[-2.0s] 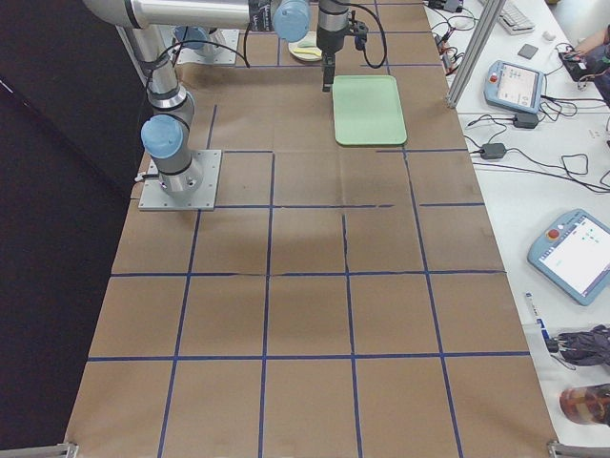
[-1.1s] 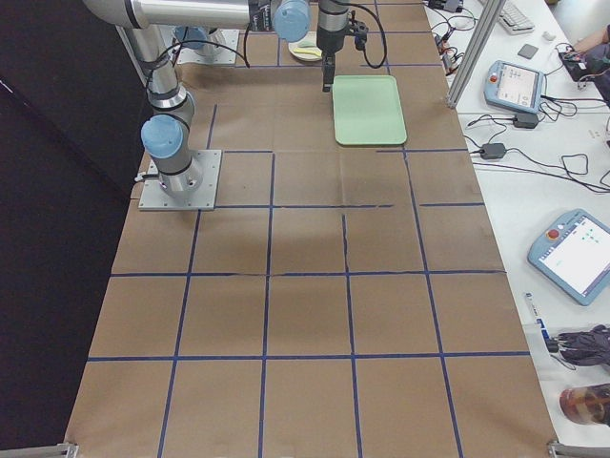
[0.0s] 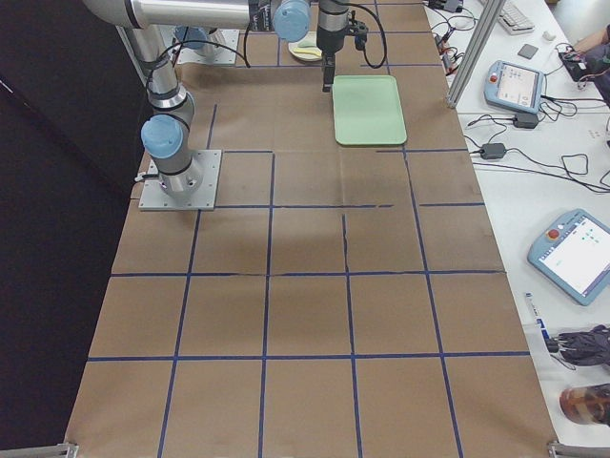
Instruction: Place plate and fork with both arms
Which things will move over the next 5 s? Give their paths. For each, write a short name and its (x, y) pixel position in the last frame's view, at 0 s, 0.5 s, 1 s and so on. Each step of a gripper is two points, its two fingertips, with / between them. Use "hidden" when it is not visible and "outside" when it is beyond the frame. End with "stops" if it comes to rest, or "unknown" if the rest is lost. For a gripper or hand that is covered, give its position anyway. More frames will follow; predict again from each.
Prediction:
cream round plate: (310, 47) (310, 47) (310, 47) (310, 47) (310, 47) (310, 47) (310, 47) (310, 47) (312, 47) (315, 48) (321, 53)
yellow plastic fork: (309, 52) (309, 52) (309, 52) (309, 52) (309, 52) (309, 52) (309, 52) (309, 52) (311, 52) (314, 53) (321, 58)
pale green spoon: (312, 44) (312, 44) (312, 44) (312, 44) (312, 44) (312, 44) (312, 44) (312, 44) (314, 44) (317, 45) (324, 50)
robot's left gripper: outside/(307, 10) (313, 1)/(311, 12) (318, 5)/(317, 15) (313, 24)/(312, 34) (310, 25)/(310, 33) (310, 30)/(309, 37) (310, 34)/(309, 39) (310, 34)/(310, 38) (310, 36)/(310, 37) (313, 35)/(313, 36) (320, 41)/(320, 41)

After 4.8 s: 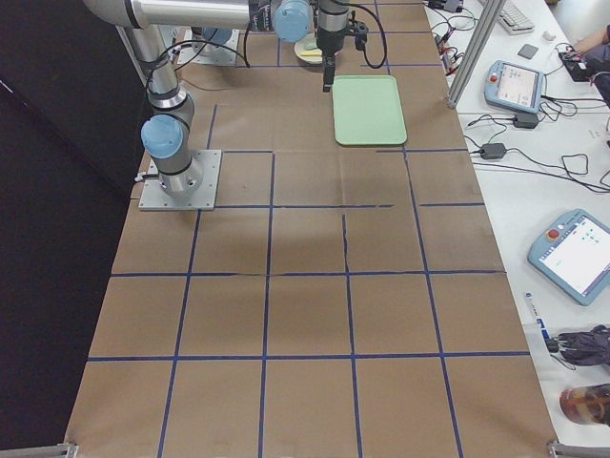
cream round plate: (316, 49) (327, 57) (337, 65) (355, 85) (366, 98) (369, 101) stops
yellow plastic fork: (315, 53) (326, 63) (337, 72) (353, 92) (364, 105) (367, 108) stops
pale green spoon: (319, 46) (330, 54) (340, 62) (357, 82) (368, 96) (371, 98) stops
robot's left gripper: (317, 37)/(317, 37) (326, 46)/(326, 46) (343, 59)/(343, 59) (361, 76)/(361, 76) (365, 84)/(365, 84) (370, 85)/(370, 85) (368, 83)/(369, 86) (363, 55)/(362, 63) (326, 5)/(323, 16) outside outside
robot's right gripper: (326, 72)/(326, 91) (326, 72)/(326, 91) (326, 72)/(326, 91) (326, 72)/(326, 91) (326, 72)/(326, 91) (326, 72)/(326, 91) (326, 73)/(326, 92) (326, 73)/(326, 92) (330, 73)/(330, 91) (346, 74)/(347, 92) (363, 64)/(364, 81)

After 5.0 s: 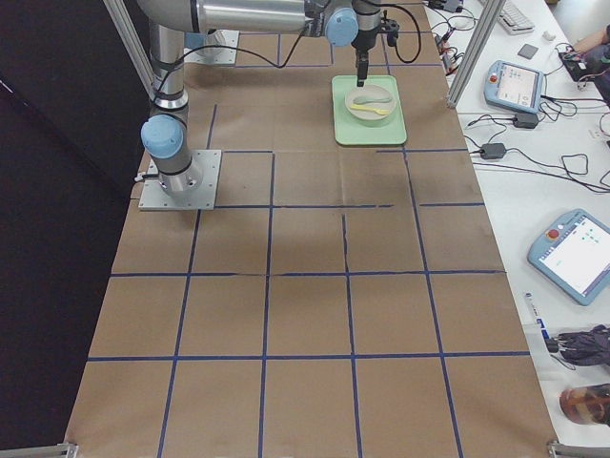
yellow plastic fork: (369, 109) (369, 109) (369, 109) (369, 109) (369, 109) (369, 109) (369, 109) (370, 108) (371, 106) (373, 100) (374, 94)
robot's right gripper: (363, 63)/(364, 80) (369, 67)/(369, 81) (367, 77)/(367, 84) (366, 86)/(366, 91) (366, 93)/(366, 98) (366, 99)/(366, 104) (365, 104)/(365, 109) (365, 106)/(365, 111) (368, 105)/(368, 108) (370, 94)/(370, 97) (370, 98)/(370, 101)

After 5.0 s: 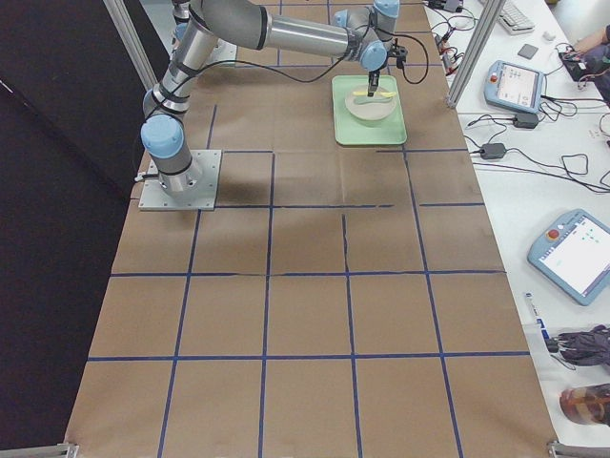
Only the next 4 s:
yellow plastic fork: (375, 94) (376, 121) (376, 128) (376, 134) stops
robot's right gripper: (370, 99)/(371, 102) (372, 121)/(372, 124) (371, 131)/(371, 134) (372, 124)/(373, 134) (368, 102)/(370, 120) (350, 85)/(354, 104) (324, 72)/(326, 91) stops

